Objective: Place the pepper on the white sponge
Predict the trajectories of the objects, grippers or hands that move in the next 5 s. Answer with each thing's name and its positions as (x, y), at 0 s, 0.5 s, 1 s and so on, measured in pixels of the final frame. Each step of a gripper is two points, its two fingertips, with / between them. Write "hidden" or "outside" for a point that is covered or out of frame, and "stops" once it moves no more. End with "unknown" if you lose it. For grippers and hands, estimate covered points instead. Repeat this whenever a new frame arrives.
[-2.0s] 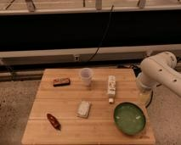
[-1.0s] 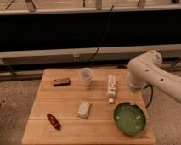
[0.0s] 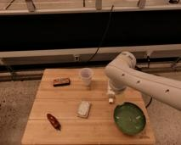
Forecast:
robot's right gripper: (119, 105)/(109, 86) (114, 105)/(102, 87) (108, 104)/(95, 87) (103, 102)/(89, 86) (100, 102)/(85, 87) (95, 101)/(78, 88) (89, 103)/(71, 91) (84, 105)/(66, 94) (80, 106)/(62, 96) (75, 108)/(56, 99) (68, 113)/(49, 104)

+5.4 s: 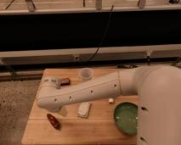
robot's right gripper: (64, 117)/(44, 110) (61, 124)/(40, 118) (61, 128)/(40, 122) (61, 130)/(40, 124) (61, 131)/(40, 125) (58, 132)/(41, 127) (59, 127)/(46, 124) (56, 124)/(54, 123) (62, 124)/(57, 122) (67, 127)/(51, 121) (66, 123)/(59, 120)

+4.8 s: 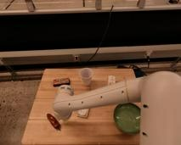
dark red pepper: (54, 122) (54, 122) (54, 122) (54, 122) (54, 122) (54, 122) (54, 122) (54, 121) (57, 121) hidden (64, 116)
robot's right gripper: (68, 124)/(56, 120) (63, 124)/(56, 122) (71, 125)/(55, 120) (72, 125)/(53, 119) (71, 127)/(51, 122) (70, 128)/(50, 124) (70, 129)/(50, 124) (68, 129)/(50, 125) (67, 130)/(50, 126) (61, 129)/(56, 128) (59, 124)/(58, 124)

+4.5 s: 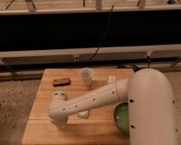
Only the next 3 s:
robot's right gripper: (61, 129)/(56, 128) (59, 124)/(58, 124) (61, 120)/(60, 119) (66, 116)/(65, 115) (73, 113)/(72, 113) (78, 113)/(75, 111) (83, 111)/(78, 108)

